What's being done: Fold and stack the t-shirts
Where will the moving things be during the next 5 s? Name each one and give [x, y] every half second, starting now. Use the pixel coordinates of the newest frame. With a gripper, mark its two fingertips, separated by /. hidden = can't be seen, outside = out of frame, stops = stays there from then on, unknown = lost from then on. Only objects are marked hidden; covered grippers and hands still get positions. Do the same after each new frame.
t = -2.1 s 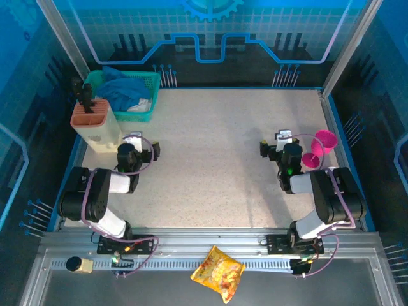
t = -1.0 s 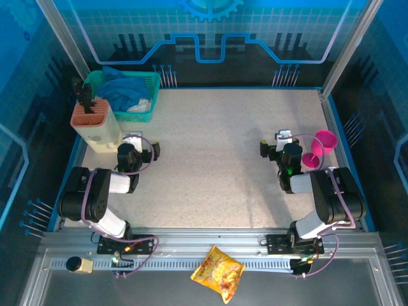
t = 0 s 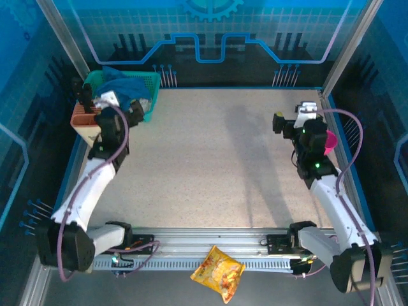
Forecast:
blue t-shirt: [122, 91] [122, 91] [122, 90] [121, 89] [135, 86] [152, 83] [175, 112] [198, 140] [207, 151] stops
robot's left gripper: [107, 111]/[132, 103] [124, 77]/[144, 71] [122, 104]/[137, 97] [128, 99]/[137, 94] [135, 87]/[135, 86] [162, 55]/[162, 55] [221, 159]/[222, 159] [212, 148]/[233, 149] [182, 166]/[200, 164] [180, 180]/[195, 178] [181, 180]/[183, 180]
robot's right gripper: [280, 114]/[307, 114] [268, 128]/[291, 127] [265, 134]/[287, 133] [265, 137]/[286, 135] [265, 137]/[285, 135] [268, 138]/[288, 136] [266, 141]/[287, 139] [255, 148]/[274, 145] [235, 159]/[247, 156] [240, 157]/[243, 156] [244, 156]/[244, 156]

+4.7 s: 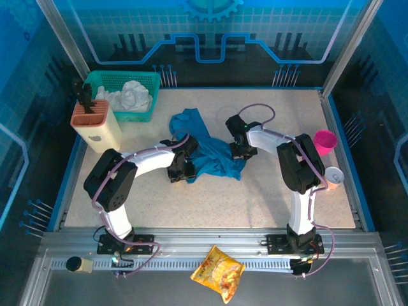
blue t-shirt: [205, 149] [208, 149] [216, 140] [225, 135] [228, 139] [222, 146] [222, 151] [220, 154] [218, 155] stops
robot's left gripper: [180, 180]/[191, 178] [186, 175]/[186, 174] [188, 146]/[188, 146] [208, 174]/[208, 174] [196, 152]/[196, 152] [164, 137]/[164, 137] [189, 186]/[189, 186] [179, 182]/[179, 182] [168, 175]/[168, 175] [162, 167]/[162, 167] [162, 167]/[163, 167]
robot's right gripper: [242, 156]/[243, 156] [245, 155]/[246, 155] [261, 124]/[261, 124] [270, 98]/[271, 99] [279, 115]/[279, 115] [279, 123]/[280, 123] [272, 126]/[283, 127] [225, 123]/[239, 116] [233, 132]/[234, 131] [242, 119]/[249, 116] [236, 132]/[244, 125]

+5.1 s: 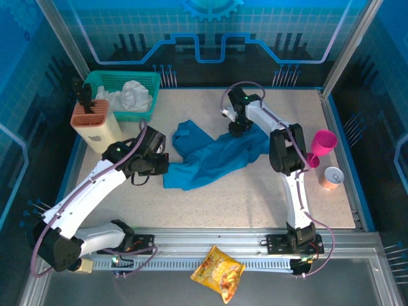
blue t-shirt: [217, 156] [217, 155] [218, 150] [218, 145] [220, 142] [226, 146] [229, 150] [229, 152] [229, 152] [228, 149] [228, 137]
robot's left gripper: [162, 167]/[163, 167] [164, 167]/[164, 167] [155, 161]/[156, 161] [143, 128]/[143, 128] [192, 74]/[193, 74] [240, 89]/[242, 89] [227, 93]/[246, 101] [159, 124]/[181, 124] [139, 152]/[160, 145] [143, 158]/[162, 151] [154, 161]/[172, 156]
robot's right gripper: [236, 134]/[244, 126] [236, 132]/[236, 132] [254, 122]/[254, 122] [270, 141]/[270, 141] [278, 157]/[278, 157] [277, 172]/[278, 172] [274, 170]/[281, 172] [232, 140]/[248, 135] [199, 143]/[204, 132] [198, 131]/[198, 131] [227, 87]/[227, 87]

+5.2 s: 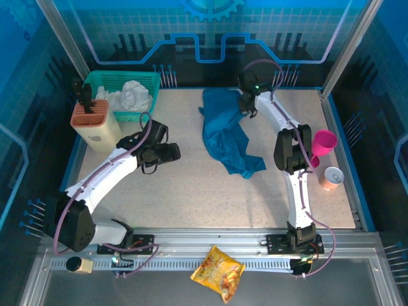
robot's left gripper: [157, 159]/[175, 155] [181, 138]/[197, 134] [200, 123]/[207, 120] [202, 116]/[209, 112] [205, 111]/[207, 109] [201, 117]/[201, 117] [196, 115]/[196, 115] [194, 126]/[194, 126] [182, 148]/[182, 148] [159, 193]/[160, 193] [162, 165]/[175, 158]
robot's right gripper: [249, 107]/[249, 107] [253, 131]/[263, 129] [256, 137]/[263, 136] [257, 139]/[263, 138] [258, 146]/[261, 145] [253, 123]/[262, 123] [237, 118]/[246, 118] [224, 119]/[232, 119] [236, 113]/[236, 113] [250, 104]/[251, 104] [234, 104]/[246, 106]

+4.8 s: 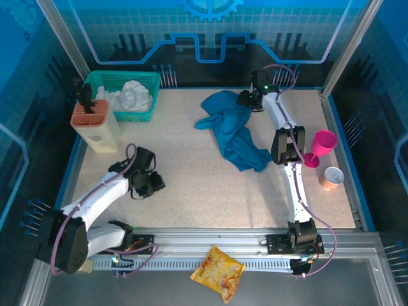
blue t-shirt: [233, 130] [233, 130] [233, 130] [234, 130] [237, 128] [243, 125] [248, 120] [252, 114] [257, 108] [251, 117] [242, 131]
robot's left gripper: [158, 190]/[162, 188] [187, 118]/[197, 113] [199, 113]/[207, 110] [206, 115]/[206, 115] [200, 115]/[200, 115] [174, 125]/[174, 125] [202, 111]/[208, 108] [196, 105]/[204, 102] [183, 120]/[191, 118] [177, 130]/[186, 128] [185, 131]/[199, 127]
robot's right gripper: [240, 103]/[249, 105] [240, 101]/[254, 103] [239, 137]/[251, 138] [226, 150]/[238, 148] [254, 151]/[254, 151] [266, 119]/[274, 118] [242, 116]/[256, 115] [248, 112]/[255, 112] [244, 92]/[244, 92] [234, 102]/[234, 102] [233, 105]/[233, 105]

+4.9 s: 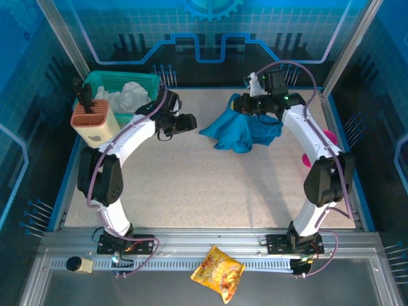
blue t-shirt: [242, 127] [240, 145] [243, 156] [244, 156] [244, 156] [244, 156] [243, 150] [237, 145] [231, 147] [227, 138] [230, 131]
robot's left gripper: [179, 131]/[193, 127] [194, 134]/[206, 131] [204, 134]/[218, 134] [221, 138]/[232, 141] [225, 141]/[238, 142] [231, 145]/[239, 146] [232, 139]/[232, 139] [199, 115]/[200, 116] [186, 133]/[186, 133] [177, 128]/[177, 128] [136, 109]/[136, 109]
robot's right gripper: [232, 107]/[232, 107] [236, 135]/[236, 135] [243, 178]/[257, 179] [265, 159]/[277, 162] [269, 161]/[280, 163] [271, 161]/[279, 163] [271, 159]/[280, 161] [253, 126]/[266, 129] [247, 126]/[256, 128] [258, 115]/[258, 115] [310, 86]/[310, 86]

